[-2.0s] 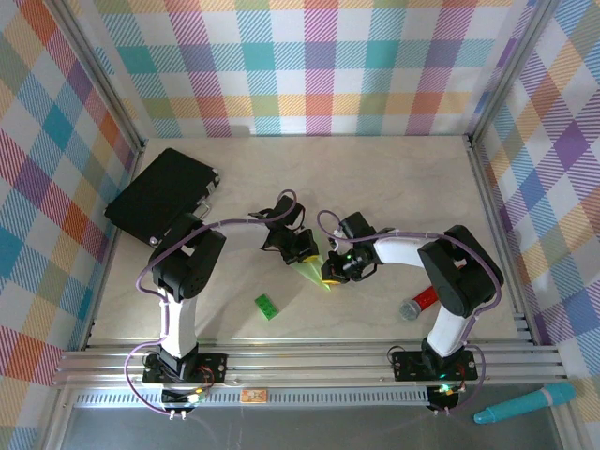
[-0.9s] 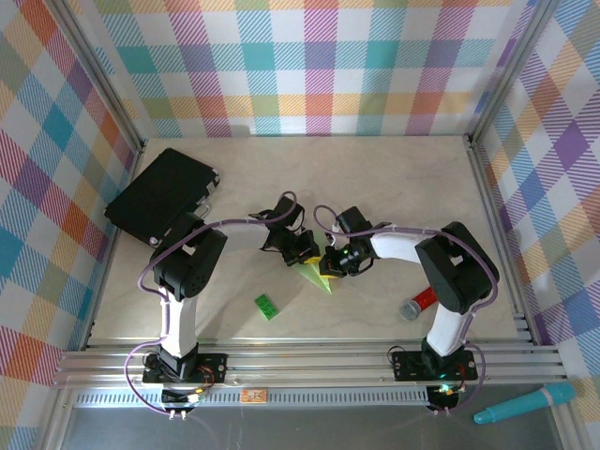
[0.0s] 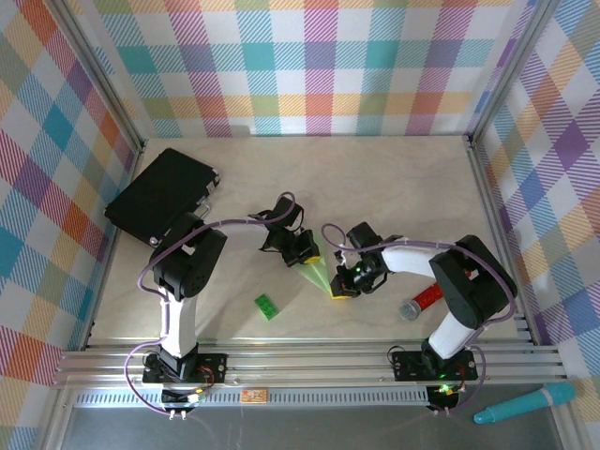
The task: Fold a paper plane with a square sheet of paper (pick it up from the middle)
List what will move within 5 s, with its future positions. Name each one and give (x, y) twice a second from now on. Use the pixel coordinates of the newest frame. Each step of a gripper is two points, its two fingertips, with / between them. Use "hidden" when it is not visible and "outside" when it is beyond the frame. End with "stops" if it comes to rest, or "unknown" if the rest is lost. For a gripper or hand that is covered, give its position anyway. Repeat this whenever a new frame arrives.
robot's left gripper: (316, 259)/(316, 259) (316, 259)/(316, 259) (315, 260)/(315, 260) (315, 260)/(316, 260) (316, 259)/(316, 259) (315, 254)/(316, 254) (320, 263)/(321, 263) (319, 267)/(319, 267) (313, 258)/(314, 258) (299, 240)/(300, 240) (287, 226)/(288, 226)
robot's right gripper: (332, 297)/(333, 297) (320, 275)/(322, 275) (321, 281)/(322, 281) (336, 302)/(337, 302) (325, 277)/(325, 278) stops

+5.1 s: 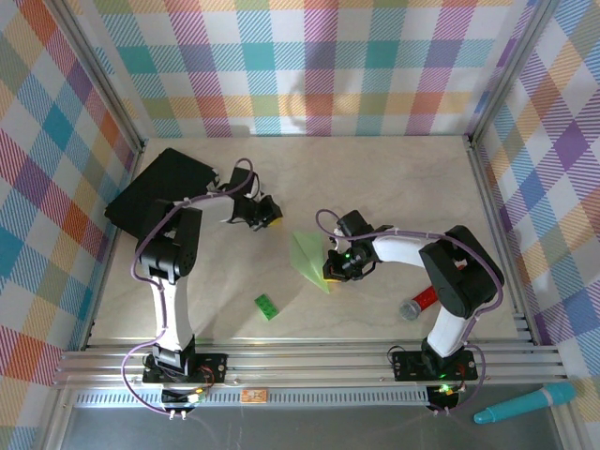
light green folded paper: (309, 258) (310, 258) (310, 259) (309, 253) (306, 237) (300, 230) (304, 221) (296, 214) (272, 211) (263, 222) (281, 228)
robot's left gripper: (280, 219)/(282, 218) (264, 224)/(274, 216) (256, 259)/(273, 244) (255, 262)/(272, 246) (279, 247)/(291, 235) (303, 230)/(309, 224) (307, 225)/(309, 223) (304, 222)/(306, 221) (275, 215)/(277, 215) (271, 231)/(272, 232) (282, 239)/(284, 242)
robot's right gripper: (325, 281)/(326, 281) (317, 256)/(329, 259) (319, 252)/(329, 256) (317, 253)/(320, 254) (312, 229)/(312, 229) (309, 219)/(309, 220) (312, 216)/(313, 217) (331, 201)/(340, 209) (358, 207)/(375, 215) (379, 216)/(397, 227) (384, 217)/(401, 229)

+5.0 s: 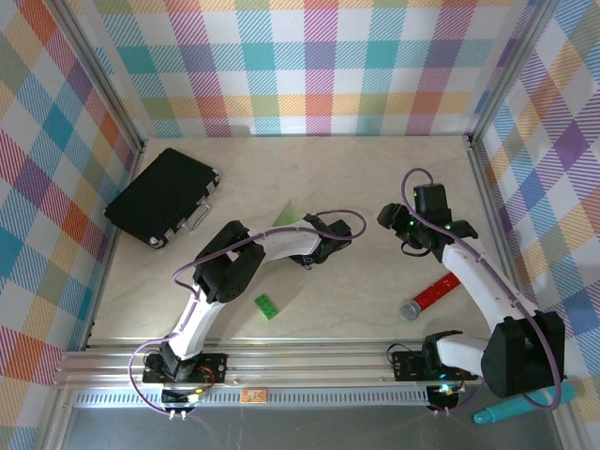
light green folded paper: (281, 228) (288, 239) (290, 241) (293, 244) (298, 244) (301, 245) (317, 249) (321, 250) stops
robot's left gripper: (282, 239)/(284, 242) (285, 245)/(287, 248) (293, 249)/(302, 256) (299, 257)/(311, 259) (281, 250)/(288, 249) (284, 250)/(290, 249) (309, 259)/(312, 257) stops
robot's right gripper: (384, 217)/(401, 229) (382, 220)/(400, 233) (380, 220)/(397, 233) (372, 223)/(388, 236) (367, 226)/(383, 239) (365, 228)/(379, 241) (349, 249)/(361, 261) (332, 261)/(339, 269) (333, 261)/(339, 266) (332, 260)/(336, 264) (331, 257)/(335, 260)

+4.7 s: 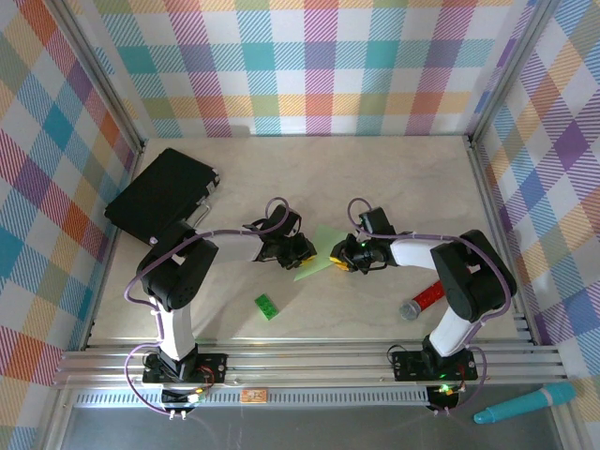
robot's left gripper: (310, 259)/(314, 256) (310, 258)/(315, 255) (301, 252)/(315, 249) (306, 263)/(320, 271) (315, 264)/(325, 273) (316, 265)/(319, 268) (318, 270)/(319, 271) (321, 269)/(321, 269) (323, 266)/(323, 266) (318, 266)/(318, 266) (319, 263)/(319, 263)
robot's right gripper: (330, 258)/(335, 262) (332, 256)/(333, 257) (334, 255)/(334, 256) (337, 250)/(337, 251) (337, 250)/(338, 251) (337, 250)/(338, 252) (344, 239)/(355, 254) (347, 239)/(362, 252) (344, 246)/(361, 256) (331, 247)/(350, 253) (325, 246)/(344, 251)

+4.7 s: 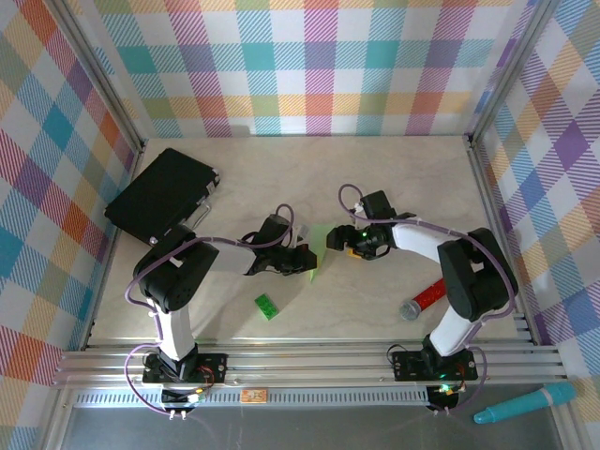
robot's left gripper: (318, 264)/(318, 264) (319, 261)/(319, 261) (320, 258)/(321, 258) (320, 261)/(320, 261) (318, 262)/(318, 262) (315, 264)/(319, 262) (308, 267)/(315, 263) (309, 270)/(317, 267) stops

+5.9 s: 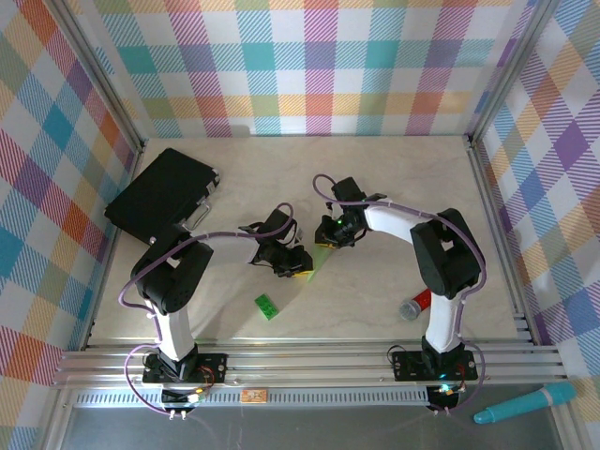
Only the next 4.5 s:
robot's left gripper: (307, 272)/(312, 271) (307, 273)/(312, 272) (307, 273)/(311, 272) (307, 273)/(311, 272) (302, 271)/(310, 269) (317, 257)/(320, 256) (324, 262)/(325, 262) (324, 263)/(324, 263) (323, 266)/(323, 266) (310, 283)/(310, 283)

